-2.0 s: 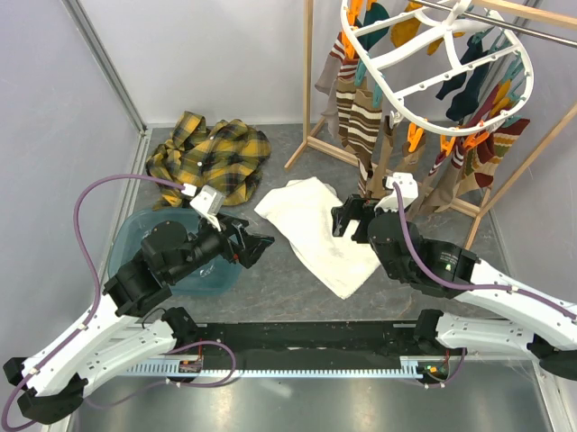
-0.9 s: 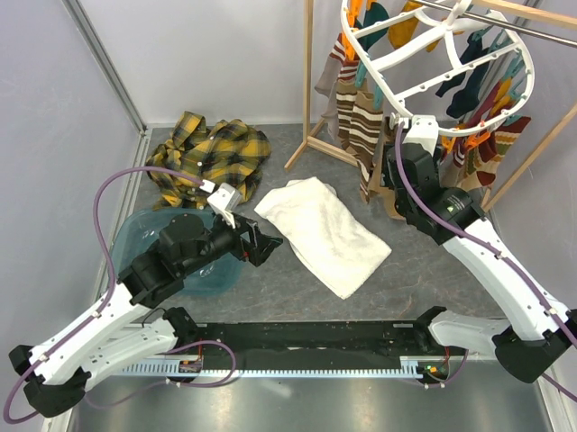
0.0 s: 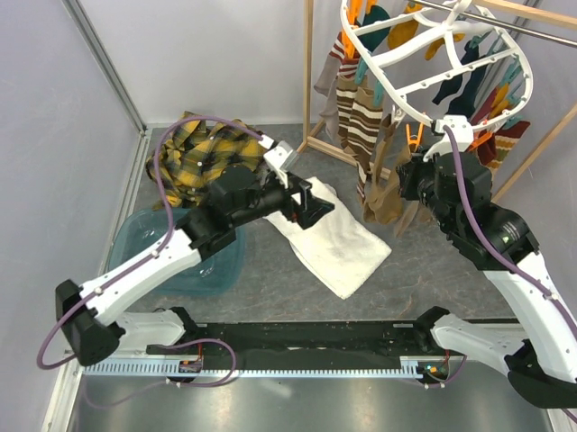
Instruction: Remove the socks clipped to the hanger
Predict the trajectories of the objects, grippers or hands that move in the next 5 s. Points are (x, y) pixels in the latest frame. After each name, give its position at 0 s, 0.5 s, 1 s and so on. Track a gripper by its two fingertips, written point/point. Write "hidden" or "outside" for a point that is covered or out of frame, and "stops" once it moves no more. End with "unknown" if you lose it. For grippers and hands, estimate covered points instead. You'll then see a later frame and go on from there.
tan sock: (389, 189) (384, 187) (388, 192) (385, 193) (383, 195) (381, 197) (371, 219) (307, 203) (200, 228) (187, 255) (179, 267)
tan sock: (382, 164) (388, 164) (390, 164) (390, 164) (390, 164) (388, 164) (386, 165) (399, 171) (399, 169) (399, 167) (391, 164)
brown striped sock: (364, 140) (368, 142) (369, 144) (369, 144) (368, 144) (367, 142) (367, 143) (374, 148) (377, 149) (373, 148) (369, 144)
brown striped sock: (349, 126) (351, 128) (352, 129) (352, 129) (351, 128) (351, 128) (351, 128) (354, 133) (357, 135) (354, 133) (352, 129)
robot's left gripper: (313, 185)/(333, 205) (354, 184)/(370, 208) (375, 204)/(375, 204) (373, 212)/(373, 212) (373, 216)/(373, 216) (372, 217)/(372, 217) (368, 218)/(368, 218) (302, 197)/(302, 197) (183, 203)/(183, 203) (163, 245)/(183, 228) (194, 212)/(219, 201)
robot's right gripper: (401, 166)/(401, 166) (393, 169)/(393, 169) (389, 169)/(405, 172) (424, 134)/(451, 143) (412, 130)/(441, 136) (408, 135)/(431, 138) (422, 133)/(422, 133) (398, 160)/(439, 162) (394, 197)/(431, 193) (386, 200)/(422, 196) (374, 174)/(407, 173)

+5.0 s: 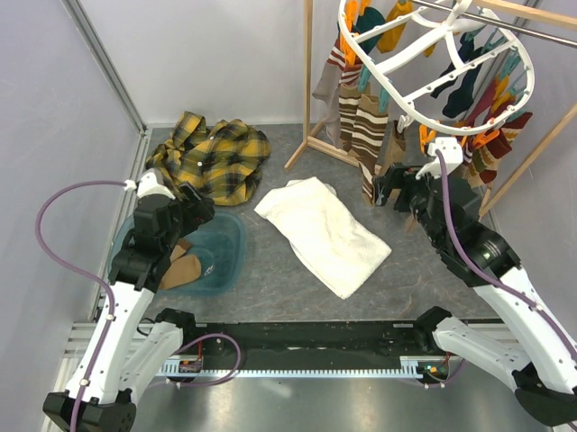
tan sock: (391, 164) (391, 164) (383, 171) (378, 173) (377, 177) (379, 187) (376, 199) (373, 205) (371, 208) (371, 208) (355, 219)
robot's left gripper: (185, 215)/(210, 200) (241, 215)/(262, 219) (288, 203)/(307, 217) (346, 178)/(366, 201) (375, 185)/(380, 191) (386, 201)/(386, 201) (386, 220)/(386, 220) (377, 234)/(377, 234) stops
robot's right gripper: (376, 177)/(409, 176) (387, 166)/(405, 166) (387, 154)/(387, 154) (380, 159)/(380, 159) (381, 161)/(381, 161) (388, 155)/(409, 158) (399, 137)/(428, 143) (391, 134)/(424, 143) (380, 120)/(407, 133) (389, 111)/(409, 125) (407, 117)/(407, 117)

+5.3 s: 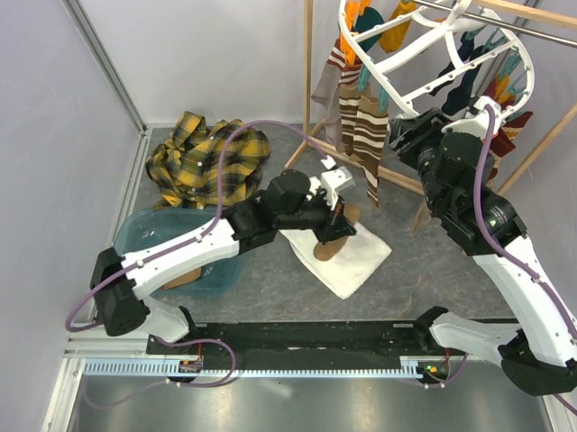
tan sock: (336, 232) (256, 248) (190, 261) (187, 265) stops
brown striped sock: (370, 144) (369, 144) (369, 144) (369, 144) (369, 144) (369, 144) (368, 145) (363, 151) (367, 160) (376, 163) (376, 164)
robot's left gripper: (354, 230)/(354, 230) (226, 190)/(226, 190) (181, 244)/(192, 236) (171, 231)/(194, 209) (216, 215)/(241, 207) (251, 226)/(272, 225) (275, 229)/(295, 237) (307, 193)/(328, 208) (329, 150)/(354, 168) (358, 90)/(383, 105) (366, 86)/(386, 97)
robot's right gripper: (395, 120)/(412, 131) (388, 165)/(421, 170) (382, 176)/(415, 177) (365, 175)/(398, 176) (355, 163)/(387, 165) (355, 167)/(385, 170) (369, 172)/(369, 172) (359, 172)/(359, 172) (373, 183)/(373, 183) (379, 185)/(379, 185) (380, 185)/(380, 185)

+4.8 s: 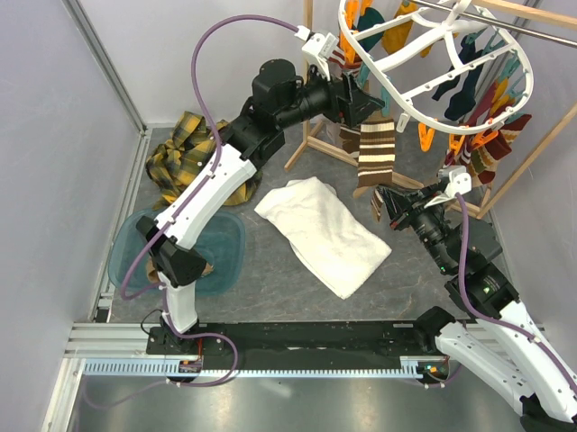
brown striped sock: (376, 164) (376, 164) (376, 164) (373, 184) (378, 198) (370, 203) (342, 211) (329, 217) (275, 188) (198, 248) (203, 245)
robot's left gripper: (361, 91)/(384, 103) (372, 89)/(390, 99) (379, 92)/(393, 100) (390, 91)/(390, 91) (369, 118)/(384, 123) (320, 148)/(339, 163) (311, 184)/(325, 204) (322, 196)/(325, 200) (265, 177)/(265, 177) (182, 229)/(182, 229) (172, 252)/(192, 231)
robot's right gripper: (379, 185)/(379, 185) (380, 185)/(380, 185) (381, 185)/(381, 185) (381, 186)/(381, 186) (385, 195)/(385, 195) (372, 199)/(372, 199) (340, 205)/(340, 205) (333, 216)/(333, 216) (339, 240)/(353, 214) (342, 243)/(360, 218) (348, 212)/(375, 199)

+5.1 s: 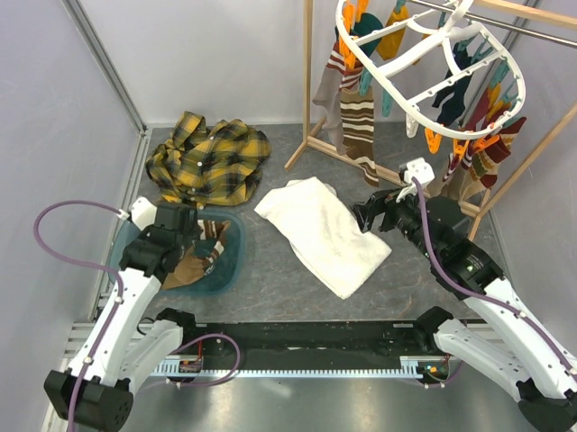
brown striped sock: (358, 135) (356, 135) (355, 135) (352, 137) (355, 144) (364, 159) (364, 167) (366, 171) (367, 173) stops
robot's left gripper: (170, 250)/(190, 228) (210, 219)/(234, 212) (231, 226)/(252, 228) (231, 225)/(252, 227) (250, 222)/(271, 228) (294, 176)/(317, 185) (325, 77)/(349, 88) (362, 89)/(381, 100) (374, 84)/(393, 97) (363, 96)/(386, 109) (340, 78)/(364, 93)
robot's right gripper: (351, 203)/(380, 192) (346, 176)/(377, 168) (340, 159)/(371, 149) (347, 157)/(347, 157) (348, 163)/(348, 163) (361, 177)/(361, 177) (357, 189)/(357, 189) (352, 194)/(352, 194) (351, 197)/(351, 197) stops

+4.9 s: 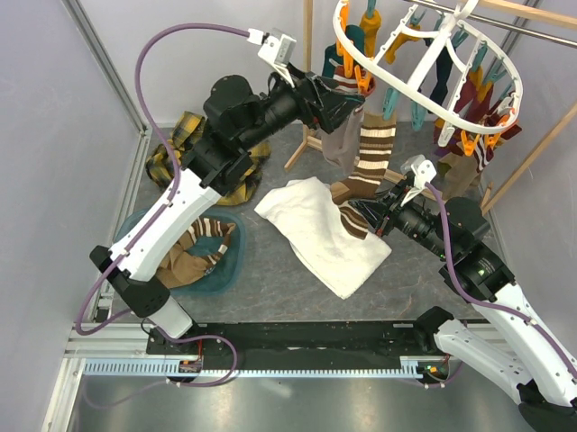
brown striped sock: (369, 175) (368, 175) (368, 175) (369, 175) (365, 184) (362, 214) (339, 226) (272, 230) (222, 250) (201, 259) (202, 259)
robot's left gripper: (338, 83)/(363, 96) (364, 79)/(387, 93) (373, 83)/(395, 94) (378, 85)/(396, 95) (392, 90)/(392, 90) (370, 106)/(389, 116) (302, 122)/(329, 131) (200, 167)/(231, 175) (138, 186)/(167, 194) (169, 186)/(200, 191) (198, 198)/(229, 204)
robot's right gripper: (351, 199)/(351, 199) (351, 199)/(351, 199) (354, 200)/(354, 200) (354, 199)/(354, 199) (355, 198)/(355, 198) (360, 207)/(360, 207) (341, 210)/(341, 210) (257, 217)/(257, 217) (177, 238)/(178, 236) (195, 229)/(212, 213) (260, 159)/(285, 149)

